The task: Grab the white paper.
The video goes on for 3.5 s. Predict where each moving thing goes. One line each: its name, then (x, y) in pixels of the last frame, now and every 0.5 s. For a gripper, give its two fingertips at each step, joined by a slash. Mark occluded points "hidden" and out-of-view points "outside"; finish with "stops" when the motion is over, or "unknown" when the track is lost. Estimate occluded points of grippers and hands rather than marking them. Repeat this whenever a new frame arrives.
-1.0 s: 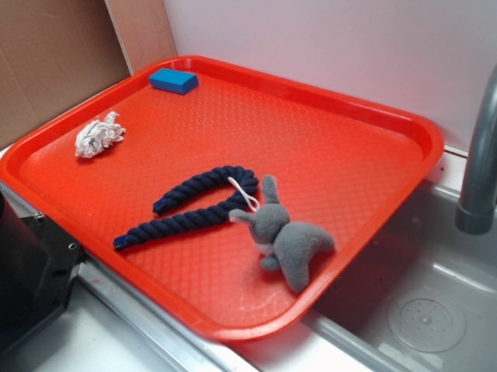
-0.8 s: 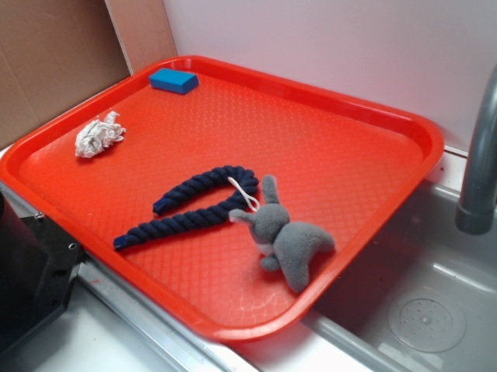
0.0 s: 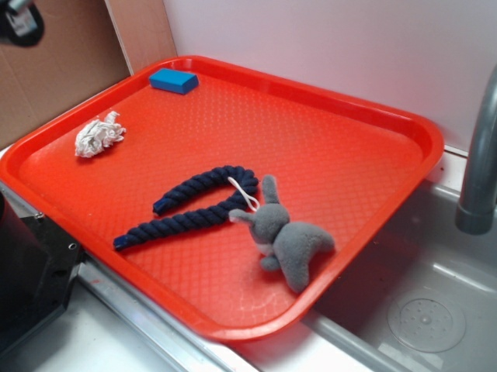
crumpled white paper: (99, 136) (99, 136) (99, 136) (99, 135) (100, 116) (100, 76) (101, 36) (101, 4)
robot's right gripper: outside/(39, 50) (19, 82)/(60, 84) (53, 113)/(93, 118) (98, 141)/(132, 145) (115, 142)/(137, 145) (113, 130)/(126, 132) (111, 73)/(123, 74) (142, 3)/(154, 4)

